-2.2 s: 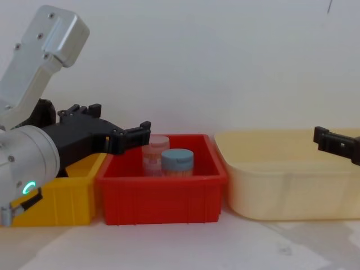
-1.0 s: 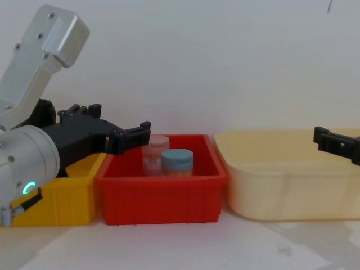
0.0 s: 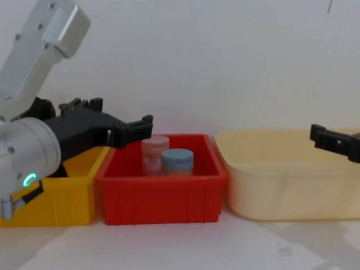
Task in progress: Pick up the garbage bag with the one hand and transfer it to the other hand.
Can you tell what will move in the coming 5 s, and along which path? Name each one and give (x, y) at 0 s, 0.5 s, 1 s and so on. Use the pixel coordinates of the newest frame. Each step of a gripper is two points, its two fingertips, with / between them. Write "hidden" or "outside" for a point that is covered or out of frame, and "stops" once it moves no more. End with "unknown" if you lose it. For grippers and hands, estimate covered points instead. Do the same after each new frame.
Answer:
left gripper: (148, 127)/(97, 107) (126, 105)/(69, 83) (46, 100)/(12, 85) (16, 98)/(0, 88) (8, 97)/(0, 89) (21, 104)/(0, 96) (36, 110)/(11, 103) (57, 111)/(28, 105) (66, 110)/(39, 104) (64, 109)/(42, 105) (63, 109)/(44, 105)
right gripper: (314, 136)/(359, 128) (284, 113)/(335, 108) (234, 99)/(285, 95) (204, 100)/(254, 94) (184, 104)/(233, 96) (183, 106)/(231, 99) (185, 106)/(232, 99) (186, 105)/(234, 99) (180, 105)/(228, 100) (166, 117)/(213, 109) (150, 134)/(193, 124)

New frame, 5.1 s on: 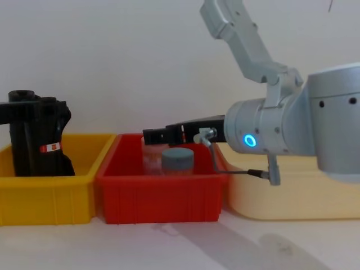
black garbage bag roll: (48, 151) (48, 151) (48, 151) (48, 151) (48, 151) (48, 151) (49, 142) (56, 105) (84, 55) (132, 33) (170, 30)
blue-lidded toothpick jar: (177, 178) (177, 178) (177, 178) (177, 178) (177, 178) (176, 178) (178, 169) (187, 130) (222, 80) (271, 73) (292, 78)
left gripper: (62, 109)/(44, 105) (62, 109)/(44, 105) (62, 109)/(44, 105) (62, 109)/(44, 105) (62, 109)/(44, 105) (62, 109)/(44, 105) (63, 100)/(45, 96) (71, 62)/(53, 57) (98, 10)/(80, 9) (141, 0)/(123, 0) (175, 0)/(157, 0)
right gripper: (146, 137)/(190, 127) (149, 145)/(191, 133) (151, 153)/(193, 139) (154, 157)/(192, 144) (157, 160)/(188, 150) (160, 163)/(184, 155) (162, 154)/(186, 147) (172, 112)/(196, 106) (209, 62)/(234, 58) (257, 56)/(284, 51) (279, 62)/(308, 55)

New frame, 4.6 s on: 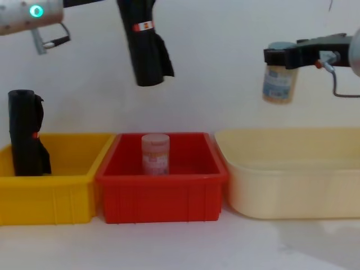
black garbage bag roll: (143, 30) (177, 29) (198, 29) (201, 29) (203, 29) stops
blue-lidded toothpick jar: (281, 73) (295, 80) (304, 94) (305, 121) (306, 147) (302, 163) stops
left gripper: (150, 0)/(132, 0) (181, 0)/(164, 0) (200, 0)/(184, 0) (203, 0)/(186, 0) (205, 0)/(189, 0) stops
right gripper: (267, 57)/(294, 52) (282, 63)/(311, 55) (289, 63)/(322, 53) (284, 55)/(321, 41) (278, 46)/(321, 29) (260, 22)/(307, 7) (216, 15)/(258, 0) (187, 31)/(226, 4) (183, 43)/(220, 13) (182, 48)/(219, 18) (180, 52)/(217, 22)

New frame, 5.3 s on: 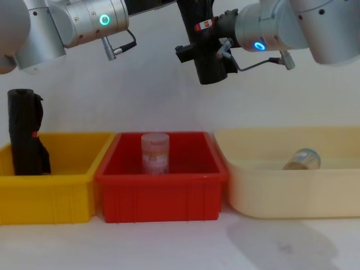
black garbage bag roll: (205, 29) (204, 28) (204, 28) (205, 28) (207, 29) (227, 31) (273, 32) (320, 32) (357, 33) (354, 84) (350, 179)
left gripper: (207, 0)/(191, 0) (207, 0)/(191, 0) (207, 0)/(191, 0) (210, 0)/(184, 0) (213, 0)/(179, 0) stops
right gripper: (179, 54)/(217, 24) (182, 51)/(214, 29) (184, 48)/(211, 34) (184, 48)/(211, 34) (187, 48)/(214, 34) (209, 48)/(236, 34) (256, 47)/(281, 35) (303, 42)/(325, 32) (340, 40)/(359, 32) (334, 46)/(359, 34) (326, 52)/(359, 32)

